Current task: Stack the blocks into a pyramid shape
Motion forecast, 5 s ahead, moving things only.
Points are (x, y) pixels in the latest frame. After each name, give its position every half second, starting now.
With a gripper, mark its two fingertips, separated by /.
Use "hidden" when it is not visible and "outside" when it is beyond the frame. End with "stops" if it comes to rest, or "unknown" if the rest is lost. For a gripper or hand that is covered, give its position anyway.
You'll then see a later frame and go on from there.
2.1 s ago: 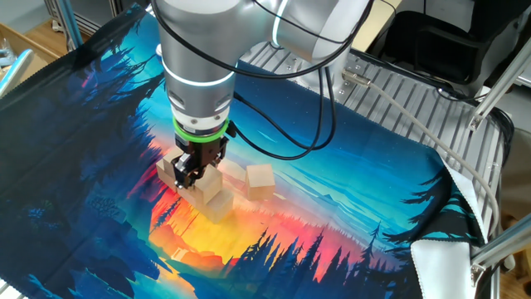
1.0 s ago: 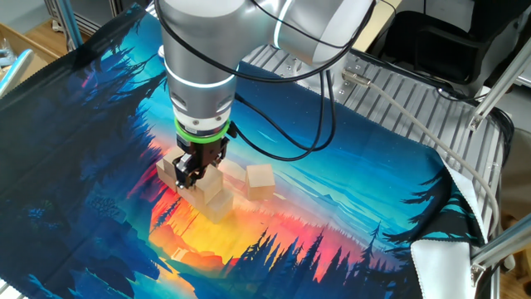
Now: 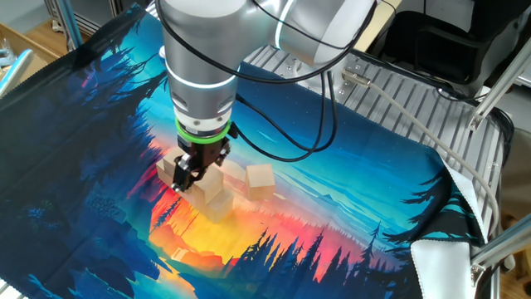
gripper: (189, 187)/(214, 166) (199, 186)/(227, 159) (210, 184)/(229, 155) (214, 191)/(221, 163) (216, 195)/(217, 164) (214, 200)/(216, 162) (218, 195)/(221, 160) (235, 188)/(237, 153) (244, 192)/(243, 158) stops

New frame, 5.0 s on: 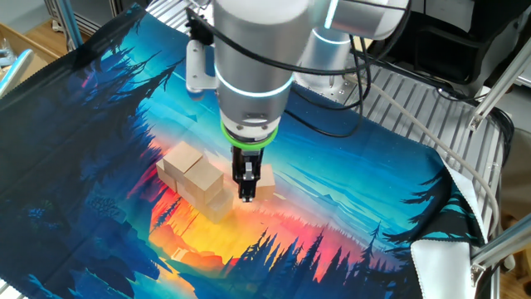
gripper: (246, 193)/(244, 159) (247, 191)/(243, 157) (252, 192)/(249, 158) (261, 182)/(258, 150) (261, 185)/(259, 154) (260, 189)/(258, 159) (259, 192)/(258, 162) (261, 192)/(259, 159) (261, 195)/(260, 159) (261, 194)/(260, 164) (260, 191)/(259, 170)

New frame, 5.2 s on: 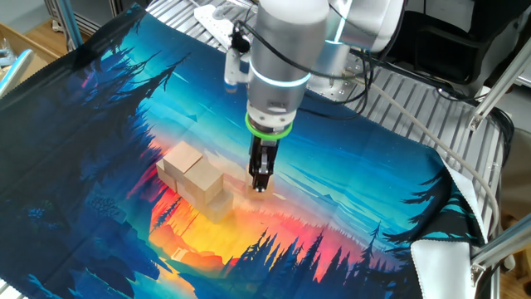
wooden cube: (260, 180) (260, 174) (260, 168) (248, 163) (238, 157) (225, 155) (212, 156) (202, 156) (197, 156) (193, 155) (192, 157)
gripper: (260, 187)/(260, 167) (262, 180)/(263, 159) (256, 174)/(258, 151) (243, 170)/(248, 146) (234, 163)/(241, 139) (215, 162)/(225, 138) (200, 159)/(213, 137) (189, 159)/(206, 138) (186, 158)/(202, 139) (182, 160)/(200, 142) (180, 163)/(198, 146)

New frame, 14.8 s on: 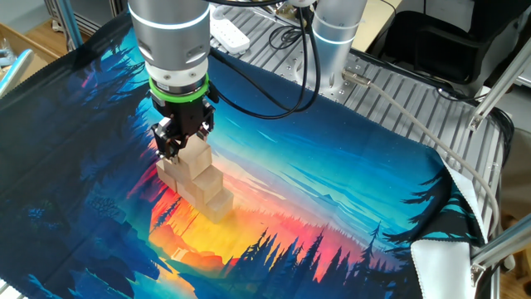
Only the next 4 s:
gripper: (176, 158)/(199, 142) (176, 159)/(199, 144) (176, 159)/(199, 143) (175, 159)/(204, 139) (178, 151)/(207, 128) (183, 149)/(212, 124) (198, 149)/(220, 124) (222, 137)/(231, 120) (234, 122)/(234, 122)

